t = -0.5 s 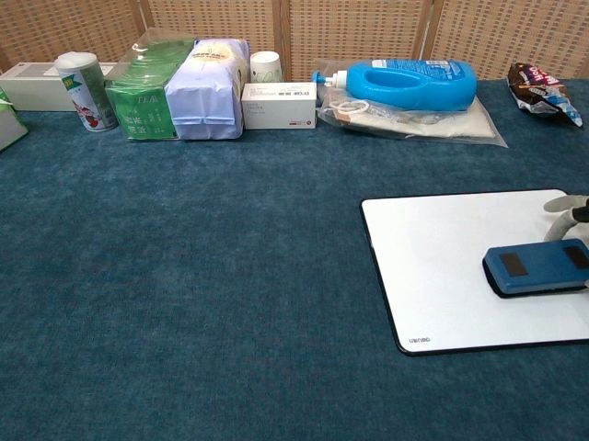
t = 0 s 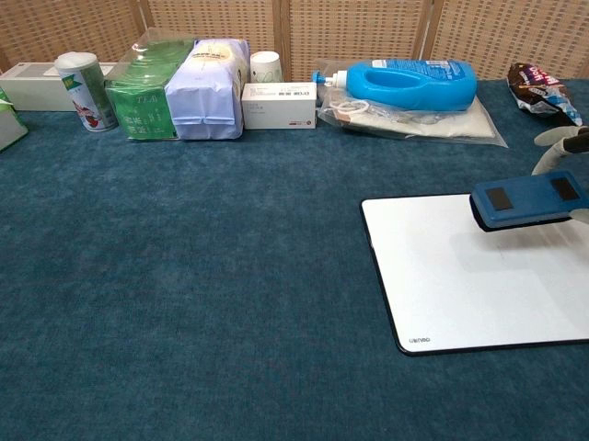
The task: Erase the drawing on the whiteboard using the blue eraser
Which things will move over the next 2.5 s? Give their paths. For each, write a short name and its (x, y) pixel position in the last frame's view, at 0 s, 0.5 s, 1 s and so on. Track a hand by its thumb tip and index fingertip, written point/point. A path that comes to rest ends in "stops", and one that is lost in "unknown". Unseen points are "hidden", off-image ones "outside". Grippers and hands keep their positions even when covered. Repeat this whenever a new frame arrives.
blue eraser: (529, 200) (530, 181) (526, 198) (534, 201) stops
five-fingered robot hand: (572, 214)/(536, 175) (571, 194)/(538, 155) (583, 178)/(549, 122) outside outside outside

